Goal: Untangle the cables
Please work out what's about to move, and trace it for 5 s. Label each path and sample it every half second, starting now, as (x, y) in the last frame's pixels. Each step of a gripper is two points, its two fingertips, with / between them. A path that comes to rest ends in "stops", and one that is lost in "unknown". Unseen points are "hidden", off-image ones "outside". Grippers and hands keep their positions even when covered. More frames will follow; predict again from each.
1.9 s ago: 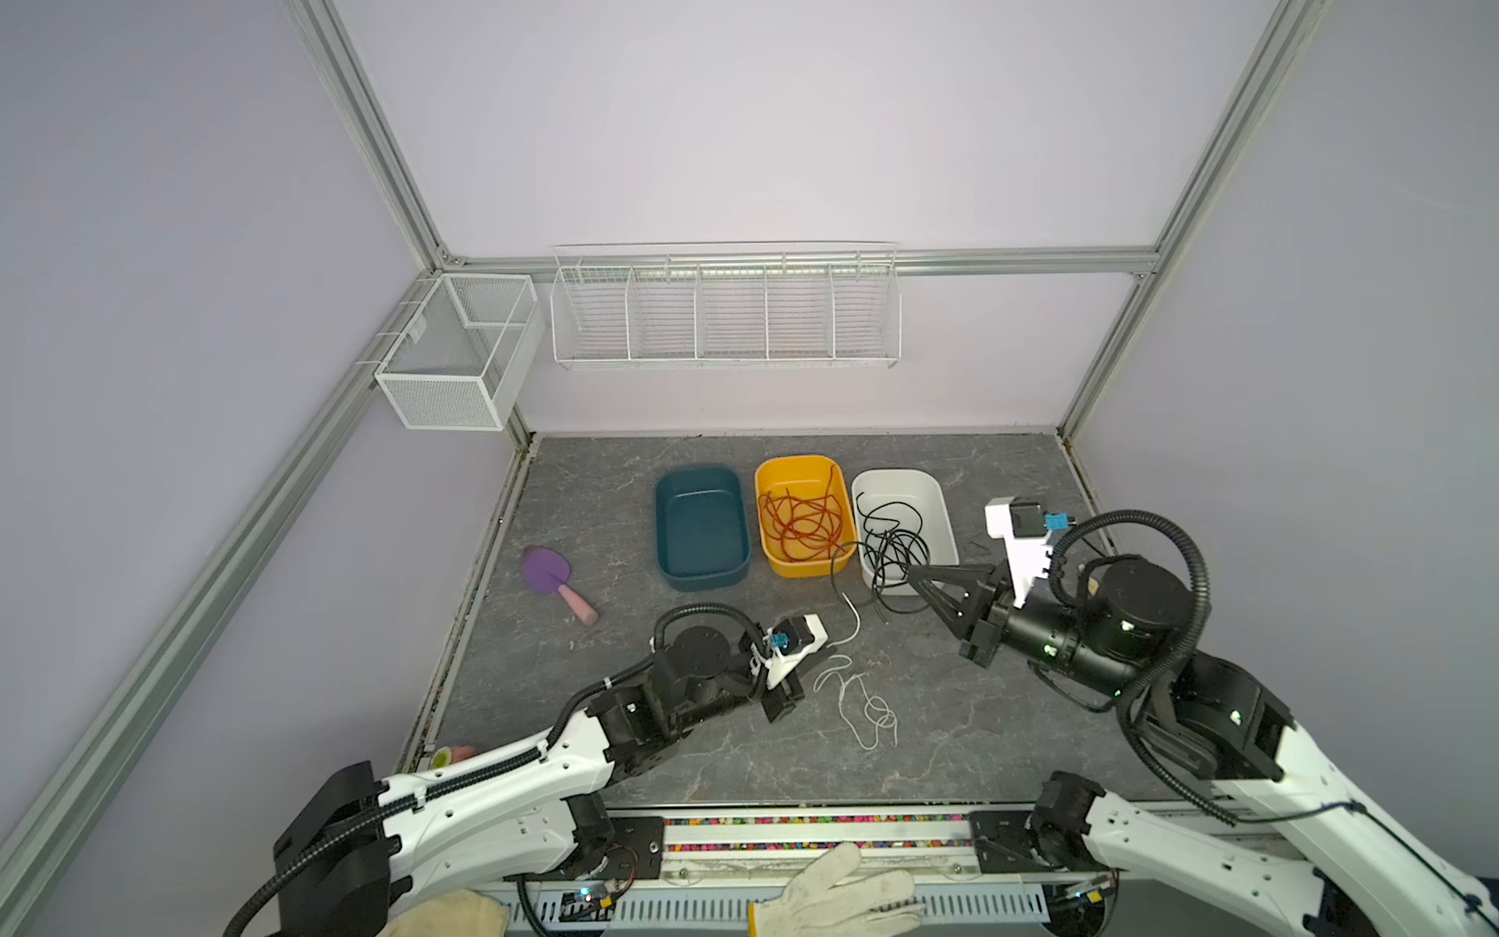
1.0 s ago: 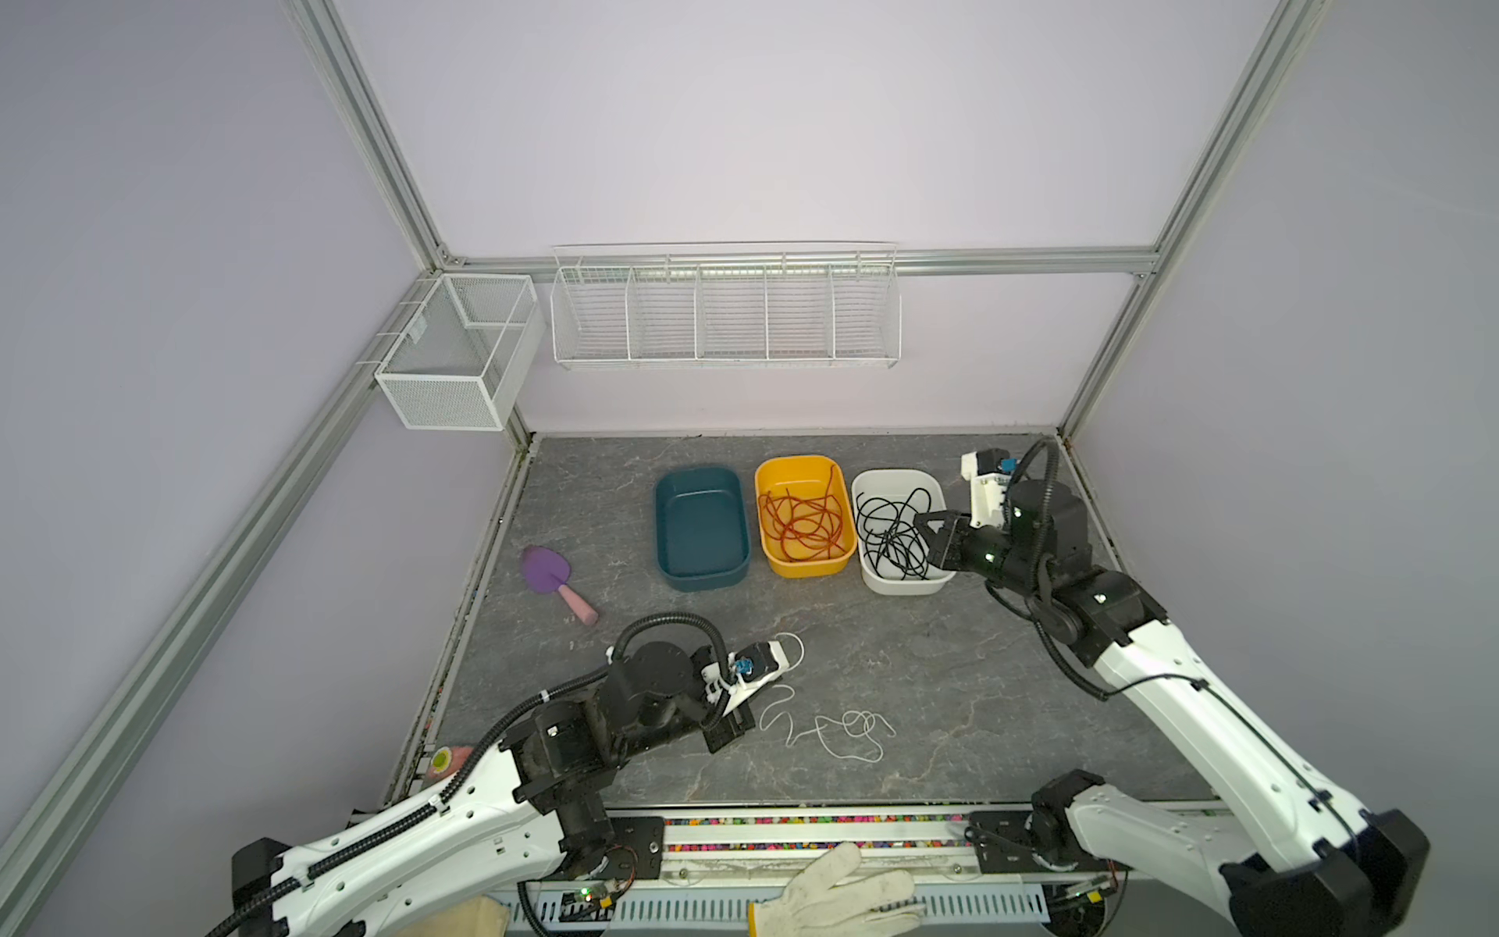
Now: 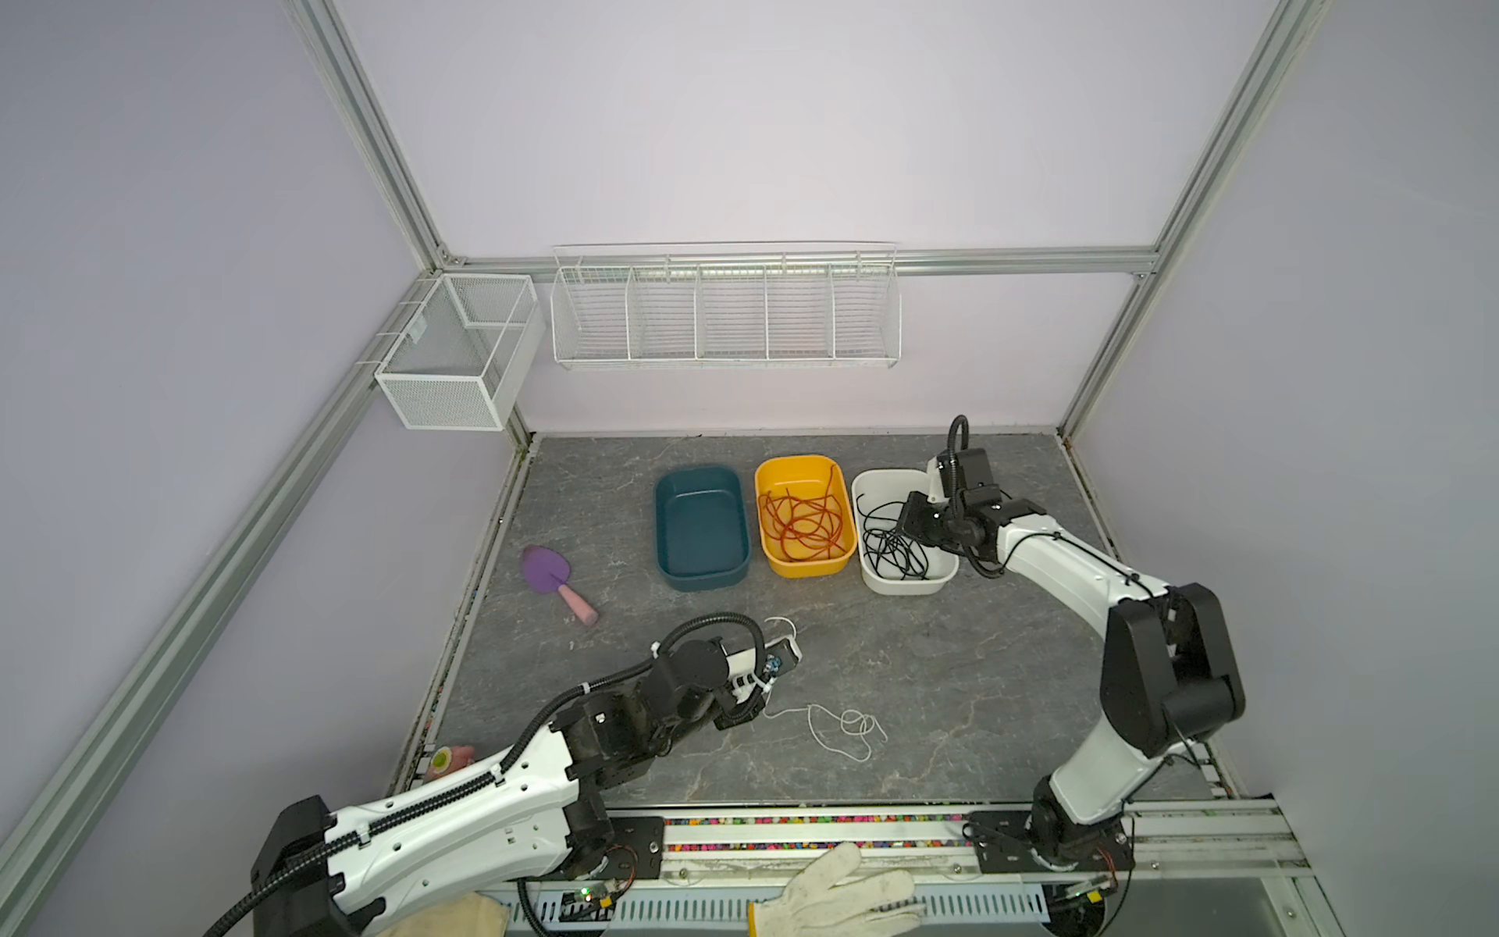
robot's right gripper: (899, 521)/(901, 522) (901, 535)/(902, 536) (899, 541)/(911, 546) (905, 524)/(935, 538) (888, 551)/(930, 560) (871, 614)/(915, 612) (835, 696)/(878, 678) (810, 739)/(837, 720) (801, 742)/(822, 728) stops

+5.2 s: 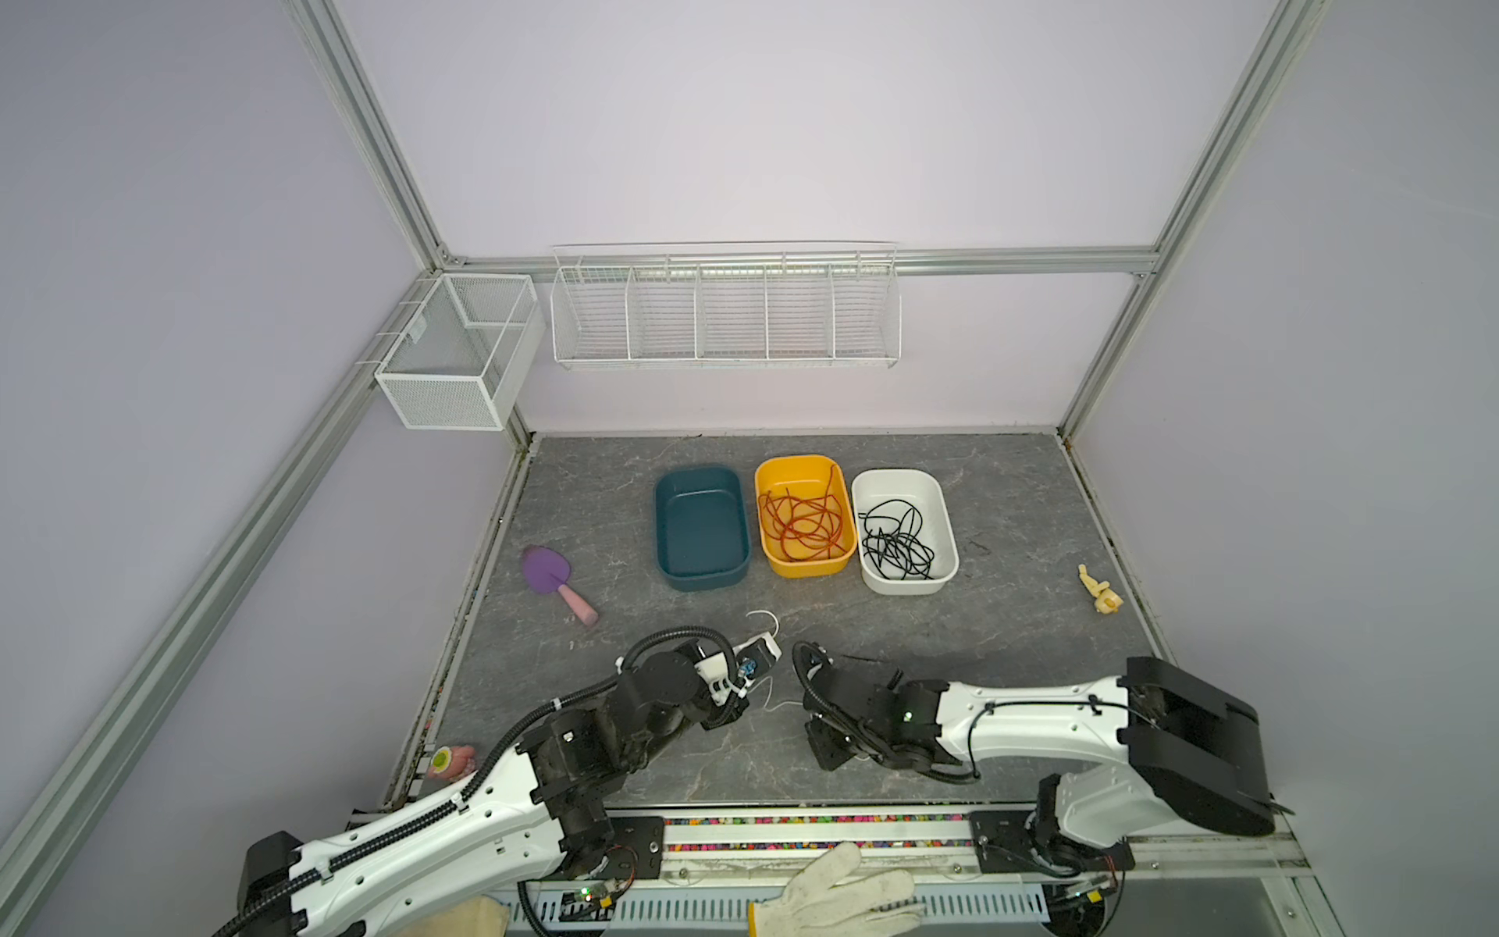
white cable: (771, 661) (779, 661) (790, 653) (764, 630) (746, 616) (733, 635) (698, 677) (695, 688) (725, 606) (734, 513) (719, 489)
white cable: hidden hidden (895, 684) (899, 686) (902, 693) (914, 698) (934, 705) stops
robot's left gripper: (749, 644)/(751, 646) (751, 646)/(752, 648) (750, 651)/(750, 652) (705, 616)/(707, 617) (661, 575)/(663, 576) (674, 613)/(675, 614) (681, 645)/(681, 647) (689, 663)/(689, 666) (710, 579)/(712, 581) (710, 466)/(711, 468) (689, 443)/(690, 444)
robot's right gripper: (812, 730)/(814, 729) (823, 708)/(825, 706) (864, 676)/(866, 676) (890, 677)/(892, 676) (887, 695)/(889, 694) (899, 685)/(901, 684) (915, 685)/(917, 685) stops

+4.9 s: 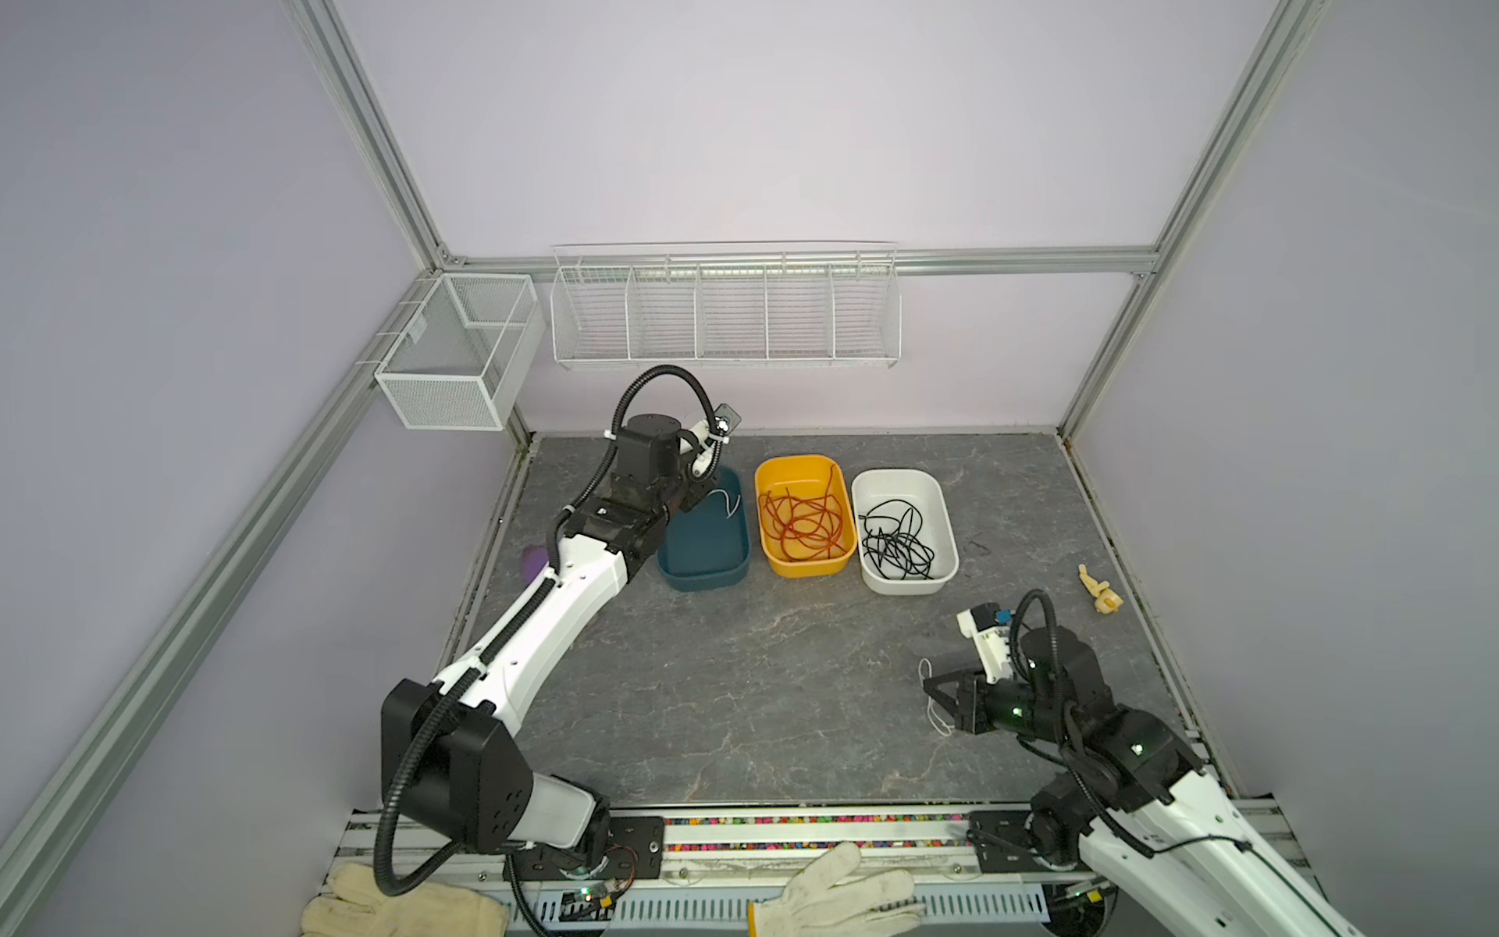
white cable: (719, 485) (717, 507) (715, 530) (714, 543) stops
white cable: (937, 700) (939, 701) (941, 703) (942, 703) (944, 705) (945, 706) (945, 704) (929, 675) (866, 609) (735, 522) (698, 532)
robot's left gripper: (693, 445)/(695, 446) (692, 487)/(693, 488) (694, 520)/(696, 521) (696, 537)/(697, 539) (692, 531)/(704, 541) (676, 491)/(718, 522) (653, 490)/(710, 519) (612, 533)/(679, 544) (590, 563)/(659, 569) (552, 565)/(626, 557) (545, 565)/(619, 555)
robot's right gripper: (924, 686)/(926, 686) (928, 689)/(930, 688) (931, 690)/(932, 689) (932, 691)/(933, 690) (933, 692)/(935, 692) (937, 695)/(938, 695) (935, 691)/(937, 691) (921, 665)/(923, 665) (854, 595)/(855, 595) (717, 506)/(719, 506) (687, 517)/(690, 517)

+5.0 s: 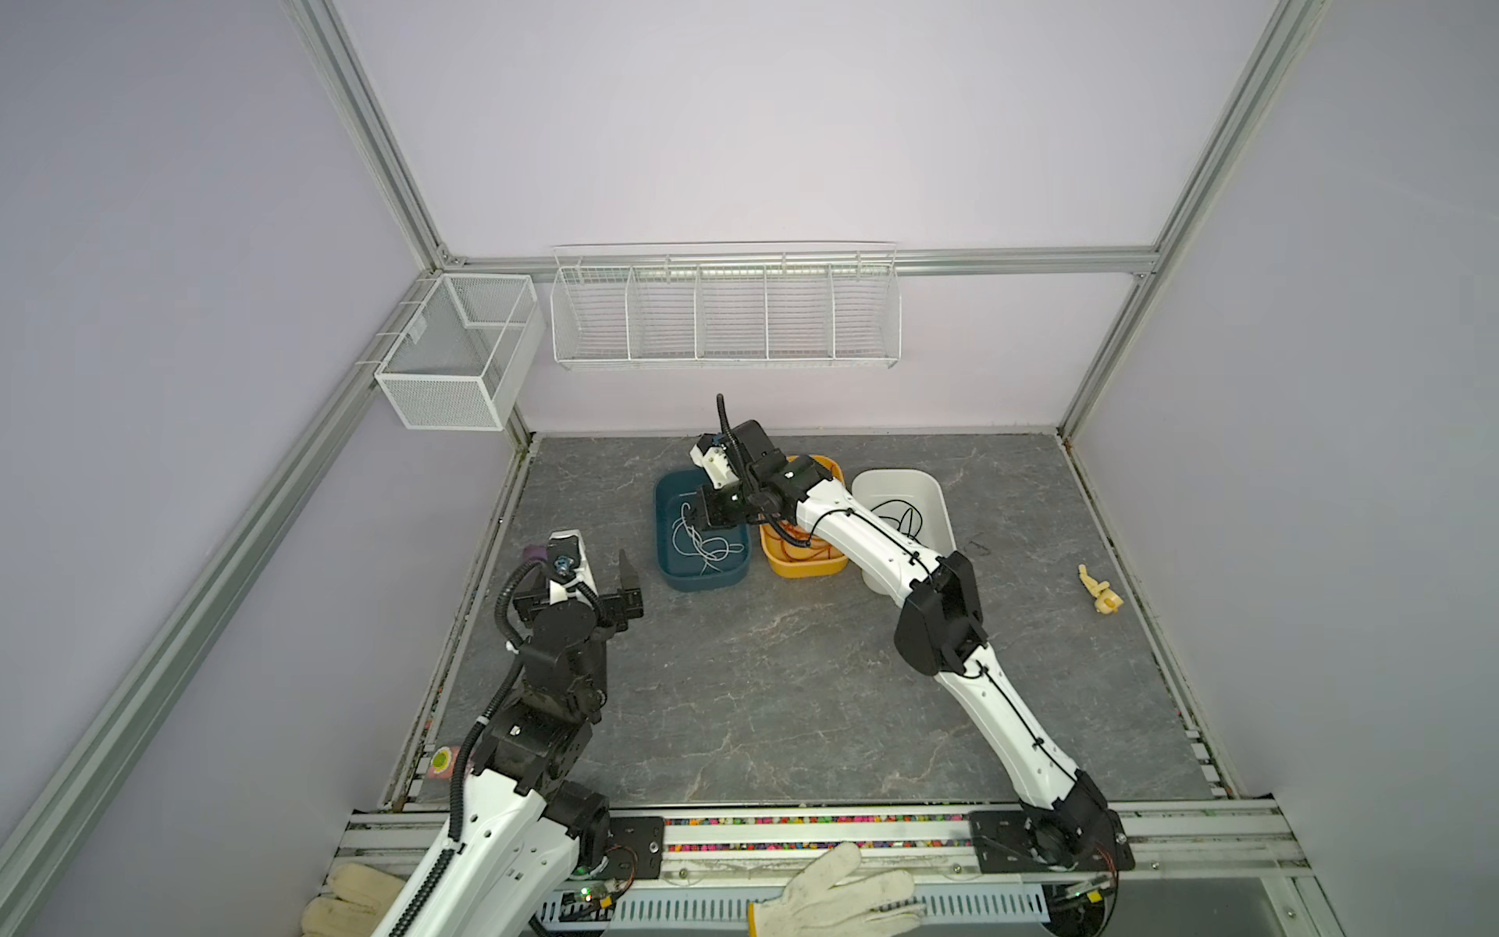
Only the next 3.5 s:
robot's right gripper: (687, 517)/(690, 517) (698, 518)/(731, 511) (843, 497)/(892, 480) (987, 539)/(1054, 541) (1006, 561)/(1065, 571) (1005, 544)/(1059, 553) (987, 557)/(1039, 563) (986, 556)/(1038, 562)

